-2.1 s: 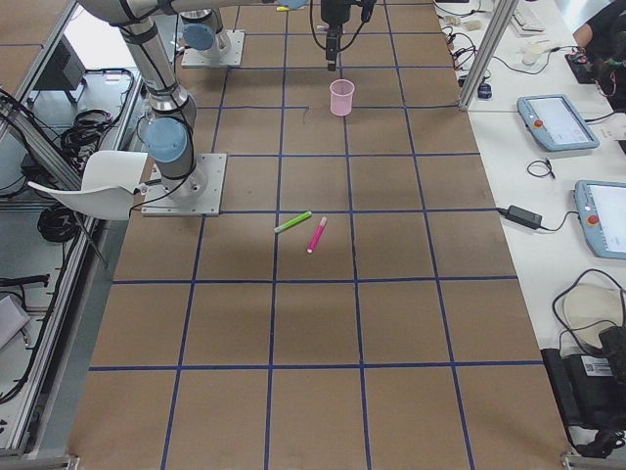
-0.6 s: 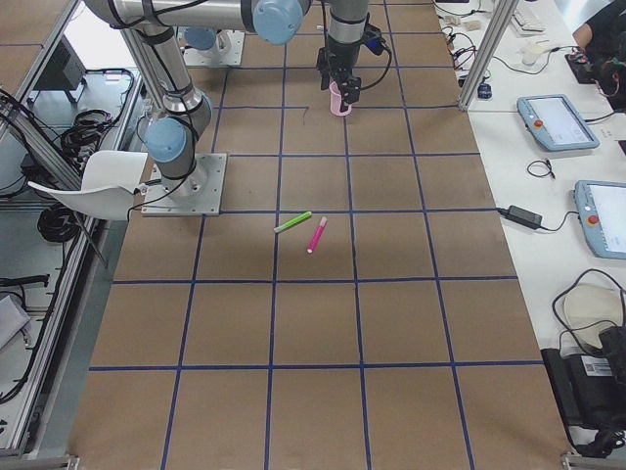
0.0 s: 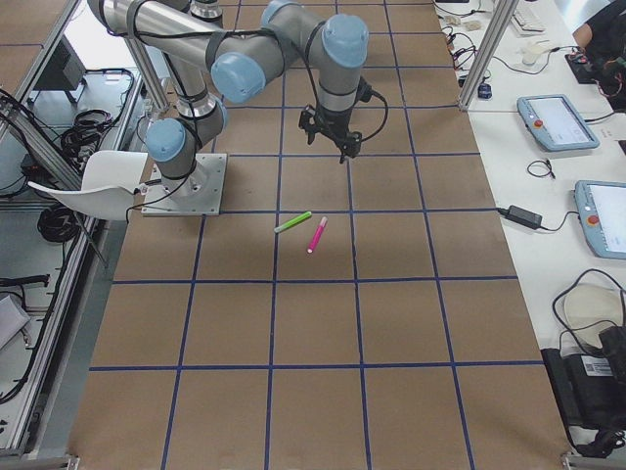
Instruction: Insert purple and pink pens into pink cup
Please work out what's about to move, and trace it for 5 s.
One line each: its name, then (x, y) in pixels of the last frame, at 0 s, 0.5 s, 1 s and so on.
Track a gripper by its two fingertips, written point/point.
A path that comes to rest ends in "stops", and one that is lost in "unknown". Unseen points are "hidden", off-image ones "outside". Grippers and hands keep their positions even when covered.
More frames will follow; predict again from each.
robot's left gripper: outside outside/(334, 10) (342, 6)/(337, 19) (341, 11)/(337, 23) (339, 17)/(337, 29) (339, 18)/(337, 29) (338, 21)/(336, 29) (338, 23)/(337, 29) (338, 24)/(337, 29) (340, 24)/(339, 27) (341, 23)/(341, 25)
robot's right gripper: (313, 141)/(342, 159) (305, 205)/(337, 214) (306, 236)/(334, 243) (303, 237)/(329, 243) (304, 238)/(326, 243) (307, 243)/(326, 246) (314, 245)/(320, 246) (316, 245)/(321, 246) (330, 218)/(335, 219) (344, 143)/(349, 144) (352, 95)/(357, 95)

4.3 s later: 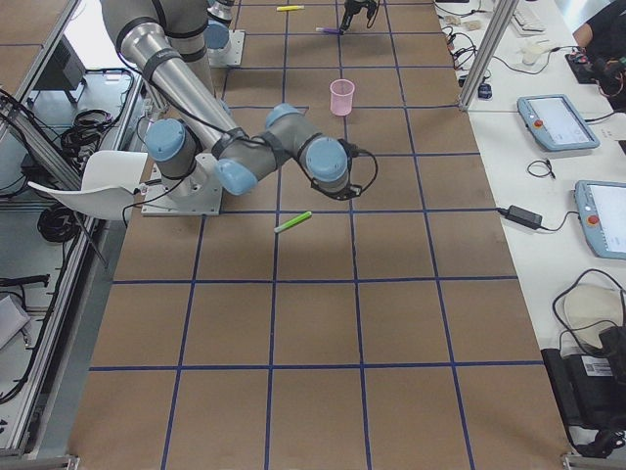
pink pen: hidden hidden hidden (350, 72) (343, 79) (342, 86) (342, 92) (341, 98) stops
robot's left gripper: (338, 25)/(338, 28) (341, 23)/(340, 26) (342, 22)/(341, 24) (342, 22)/(342, 24) (343, 22)/(343, 25) (343, 22)/(343, 25) (345, 22)/(345, 24) (356, 23)/(356, 25) (367, 16)/(367, 18) (368, 27)/(369, 29) (361, 41)/(361, 43)
robot's right gripper: (339, 175)/(345, 176) (348, 112)/(354, 113) (352, 79)/(358, 79) (346, 74)/(350, 74) (339, 80)/(344, 80) (337, 77)/(349, 77) (347, 61)/(373, 60) (359, 51)/(387, 54) (345, 41)/(362, 55) (346, 47)/(353, 65) (342, 50)/(346, 69)

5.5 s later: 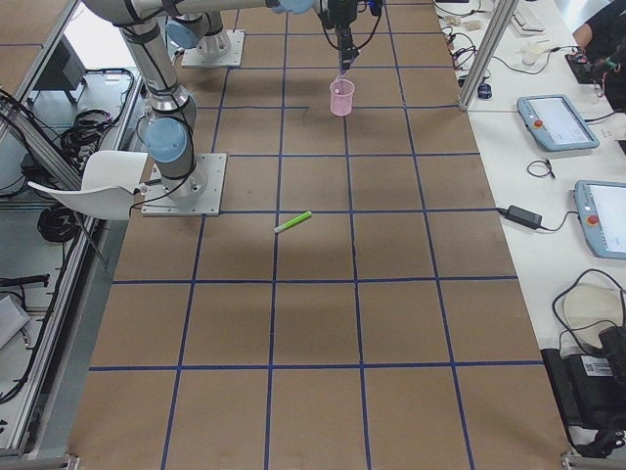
purple pen: (344, 70) (345, 72) (346, 74) (346, 77) (346, 84) (345, 90) stops
robot's left gripper: (355, 51)/(356, 53) (355, 57)/(356, 59) (356, 59)/(356, 61) (355, 59)/(356, 61) (354, 63)/(355, 65) (353, 64)/(354, 67) (355, 50)/(358, 60) (356, 25)/(359, 37) outside/(337, 3) outside outside

